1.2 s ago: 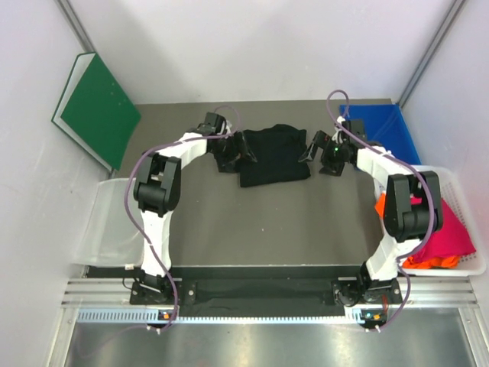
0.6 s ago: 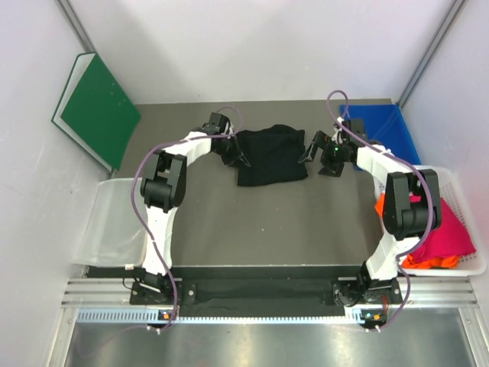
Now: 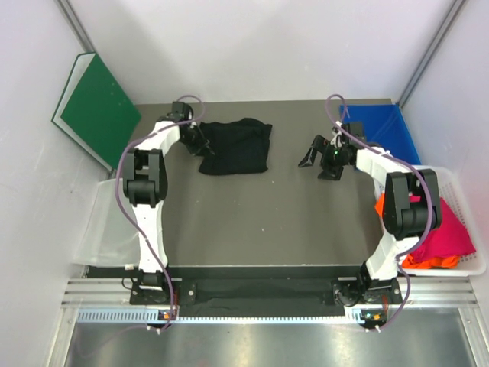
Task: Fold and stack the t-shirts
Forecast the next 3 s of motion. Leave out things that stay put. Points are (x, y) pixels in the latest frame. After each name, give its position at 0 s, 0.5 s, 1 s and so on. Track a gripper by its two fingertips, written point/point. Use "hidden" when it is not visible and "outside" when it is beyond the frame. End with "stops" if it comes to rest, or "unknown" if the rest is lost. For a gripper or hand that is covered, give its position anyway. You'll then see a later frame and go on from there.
black folded t-shirt: (235, 147) (203, 143) (190, 144) (189, 144) (188, 144) (179, 141) (176, 141)
robot's left gripper: (211, 154)/(212, 154) (163, 157)/(172, 150) (180, 129)/(191, 122) (237, 147)/(237, 147) (222, 157)/(222, 157) (194, 158)/(194, 158) (190, 158)/(190, 158)

